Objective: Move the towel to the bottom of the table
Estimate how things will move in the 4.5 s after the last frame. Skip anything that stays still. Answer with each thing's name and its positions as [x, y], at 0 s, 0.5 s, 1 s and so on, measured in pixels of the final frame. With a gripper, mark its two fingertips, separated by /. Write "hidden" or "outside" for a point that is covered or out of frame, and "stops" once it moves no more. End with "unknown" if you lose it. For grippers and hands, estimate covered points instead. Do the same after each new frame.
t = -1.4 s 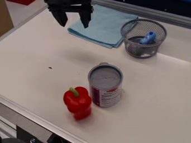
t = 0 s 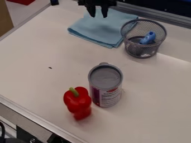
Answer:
light blue towel: [103, 26] [100, 30] [95, 36] [79, 48] [63, 60] [57, 66] [56, 66] stops
black robot gripper: [93, 17]/[105, 17] [93, 29]/[98, 30] [86, 42]/[88, 42] [67, 53]/[69, 53] [47, 64]/[50, 65] [43, 69]/[46, 70] [42, 65]/[50, 67] [29, 48]/[51, 52] [30, 39]/[54, 42] [47, 30]/[70, 33]

